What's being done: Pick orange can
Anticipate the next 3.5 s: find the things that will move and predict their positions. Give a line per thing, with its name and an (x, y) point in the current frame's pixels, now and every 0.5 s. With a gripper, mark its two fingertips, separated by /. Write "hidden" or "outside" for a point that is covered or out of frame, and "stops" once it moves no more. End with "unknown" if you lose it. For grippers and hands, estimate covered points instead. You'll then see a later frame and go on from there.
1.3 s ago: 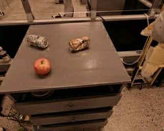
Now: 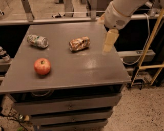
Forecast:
robot gripper: (105, 54)/(97, 23) (95, 53)/(89, 22) (85, 51)/(80, 21) (85, 53)/(81, 23) (84, 54)/(81, 26) (80, 53)/(78, 33) (78, 51)/(76, 37) (78, 48)/(77, 37)

